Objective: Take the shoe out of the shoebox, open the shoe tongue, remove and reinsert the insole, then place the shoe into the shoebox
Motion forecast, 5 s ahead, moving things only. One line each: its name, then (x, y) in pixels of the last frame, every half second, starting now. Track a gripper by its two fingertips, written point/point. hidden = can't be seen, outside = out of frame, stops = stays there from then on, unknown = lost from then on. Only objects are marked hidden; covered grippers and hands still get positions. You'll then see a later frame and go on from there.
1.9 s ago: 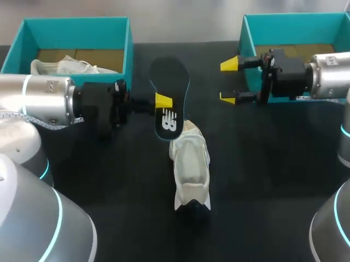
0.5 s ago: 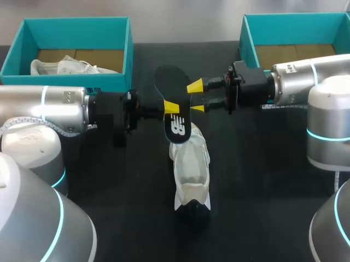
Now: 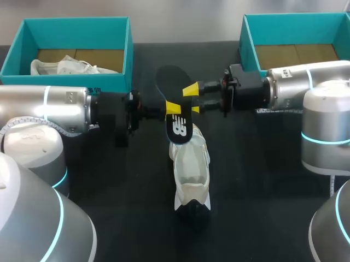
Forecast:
robot's left gripper: (179, 107)/(179, 108) (181, 107)/(180, 108) (181, 107)/(181, 108) (182, 106)/(181, 110) (165, 92)/(159, 111) (149, 83)/(140, 104) (146, 59)/(131, 82) (160, 40)/(133, 62) (187, 28)/(152, 43) (199, 30)/(160, 38) (182, 37)/(145, 49)
robot's right gripper: (181, 90)/(182, 100) (178, 91)/(179, 99) (177, 93)/(177, 95) (178, 92)/(178, 94) (181, 96)/(181, 97) stops

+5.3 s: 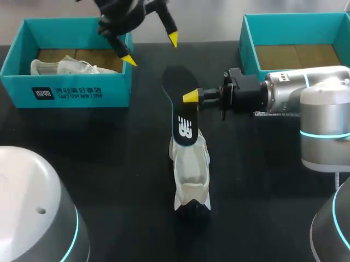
robot's left gripper: (172, 41)/(137, 58) (159, 47)/(133, 74) (148, 44)/(136, 75) (138, 56)/(135, 85) (137, 59)/(139, 88) (146, 68)/(145, 96) (165, 75)/(164, 100) (177, 79)/(176, 95) (184, 80)/(183, 90) (186, 82)/(186, 88) (187, 85)/(187, 88)

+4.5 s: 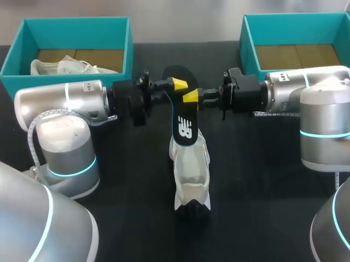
black insole with white logo: (182, 103) (183, 102) (182, 103) (172, 107) (157, 121) (147, 134) (149, 141) (146, 156) (147, 168) (152, 180) (153, 188)
robot's left gripper: (186, 82)/(186, 88) (187, 85)/(187, 88) (188, 85)/(188, 87) (176, 86)/(176, 88) (162, 102)/(162, 104) (153, 109)/(153, 111) (156, 114)/(156, 116) (160, 136)/(160, 138) (157, 140)/(157, 142) (166, 163)/(166, 166) (169, 169)/(169, 172)
robot's right gripper: (181, 96)/(181, 97) (181, 96)/(181, 97) (182, 94)/(182, 100) (200, 92)/(205, 110) (205, 90)/(213, 106) (209, 106)/(223, 110) (209, 110)/(224, 109) (217, 139)/(230, 130) (219, 142)/(232, 131) (220, 169)/(230, 148) (224, 178)/(232, 154)

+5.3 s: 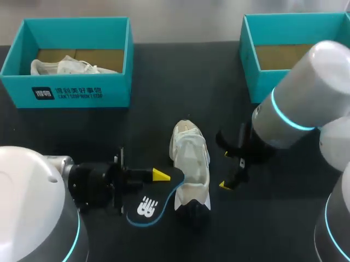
black insole with white logo: (154, 195) (161, 197) (161, 195) (165, 193) (169, 191) (173, 189) (176, 189) (179, 189) stops
robot's left gripper: (169, 177)/(169, 180) (174, 183)/(174, 186) (174, 183)/(175, 185) (179, 180)/(179, 183) (187, 178)/(187, 181) (190, 177)/(190, 180) (192, 176)/(192, 178) (194, 179)/(194, 181) stops
robot's right gripper: (222, 182)/(227, 154) (220, 189)/(222, 160) (219, 188)/(220, 159) (217, 190)/(218, 162) (215, 189)/(216, 162) stops

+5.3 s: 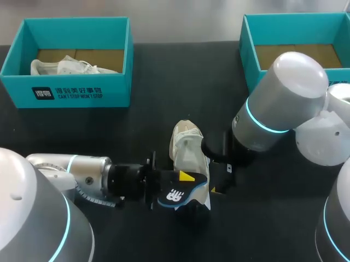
black insole with white logo: (181, 188) (182, 186) (186, 183) (189, 181) (190, 179) (192, 179) (193, 179) (194, 176) (195, 174) stops
robot's left gripper: (194, 178)/(193, 181) (193, 177)/(193, 179) (196, 173)/(196, 176) (196, 172)/(196, 174) (196, 171)/(196, 173) (198, 171)/(198, 173) (197, 170)/(197, 172) (197, 166)/(197, 168) (199, 159)/(199, 170) (201, 157)/(201, 169) (201, 166)/(200, 168)

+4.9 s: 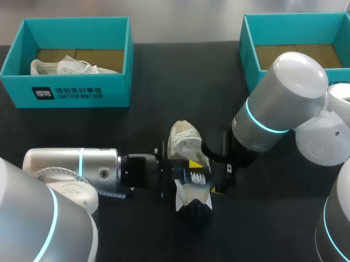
black insole with white logo: (194, 171) (194, 170) (194, 169) (194, 167) (194, 166) (194, 166) (195, 164) (194, 164) stops

